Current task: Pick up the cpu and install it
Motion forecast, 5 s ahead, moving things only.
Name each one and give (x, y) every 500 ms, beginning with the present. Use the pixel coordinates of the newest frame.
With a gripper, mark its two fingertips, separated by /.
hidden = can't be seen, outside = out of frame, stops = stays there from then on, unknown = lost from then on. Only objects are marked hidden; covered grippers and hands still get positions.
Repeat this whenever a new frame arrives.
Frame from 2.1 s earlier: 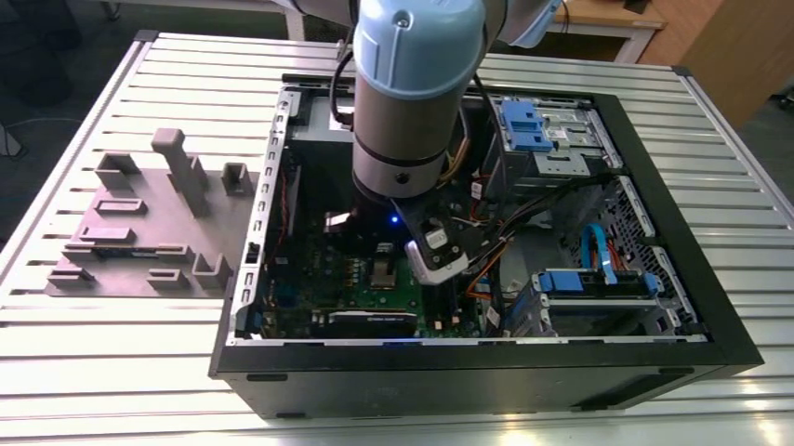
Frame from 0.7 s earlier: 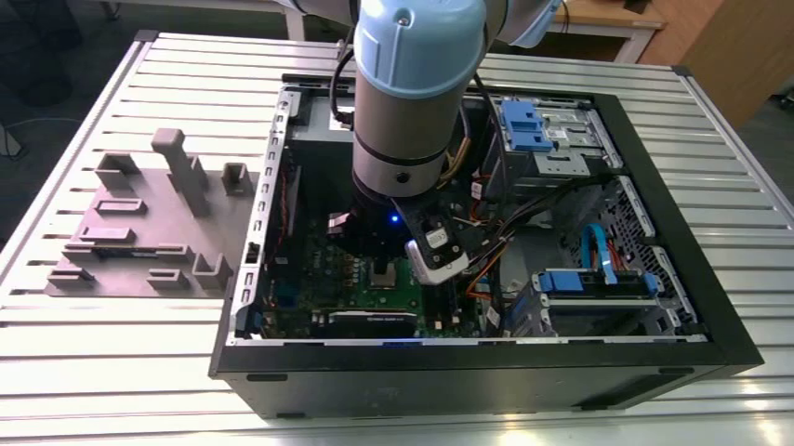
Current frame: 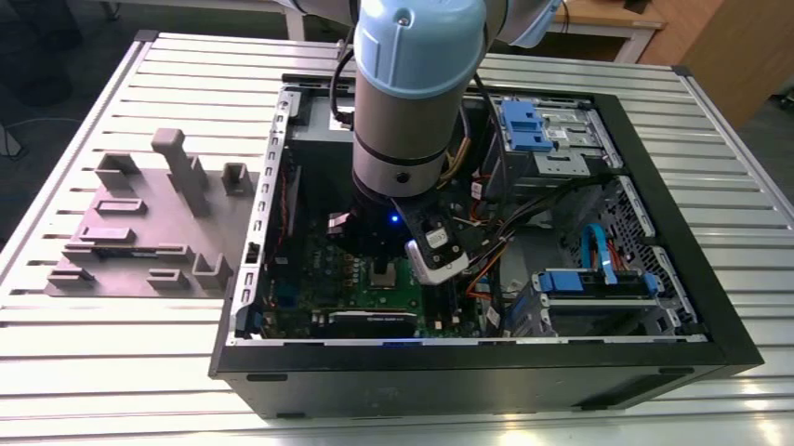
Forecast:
gripper: (384, 269)/(384, 269) (384, 267)/(384, 267) (384, 262)/(384, 262) (385, 253)/(385, 253) stops

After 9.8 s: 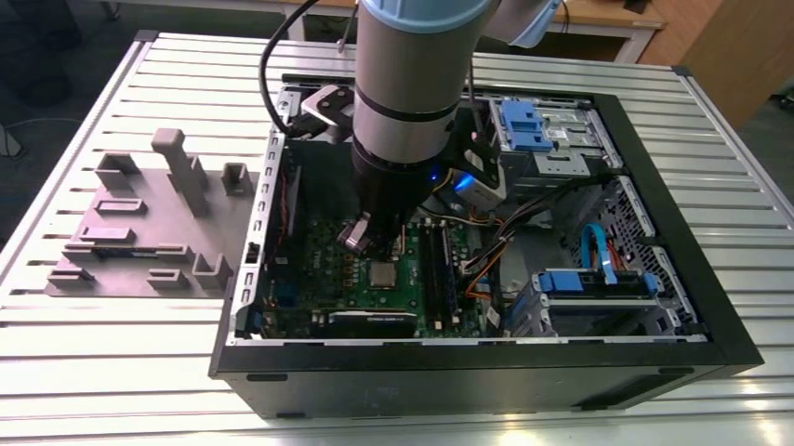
gripper: (384, 256)/(384, 256) (384, 257)/(384, 257) (384, 257)/(384, 257) (384, 257)/(384, 257) (389, 257)/(389, 257) (392, 257)/(392, 257) (392, 251)/(392, 251) (395, 239)/(395, 239) (403, 236)/(403, 237) (413, 238)/(413, 238) (414, 238)/(414, 238)

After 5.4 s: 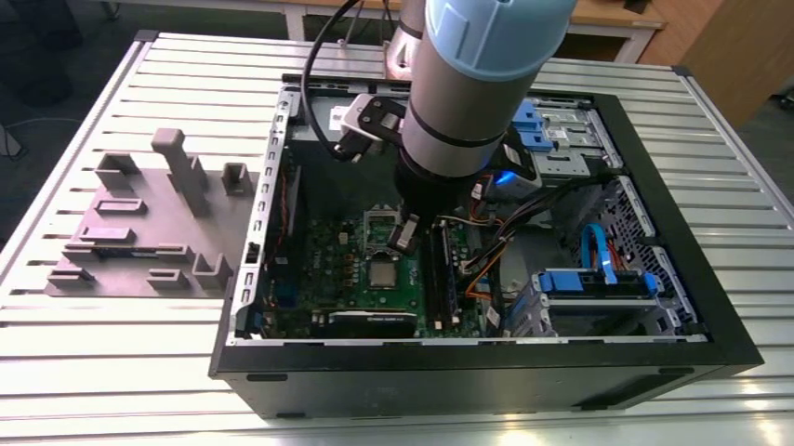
gripper: (415, 238)/(415, 238) (415, 238)/(415, 238) (415, 238)/(415, 238) (414, 235)/(414, 235) (421, 236)/(421, 236) (420, 229)/(420, 230) (419, 228)/(419, 229) (419, 228)/(419, 228) (421, 224)/(421, 224) stops

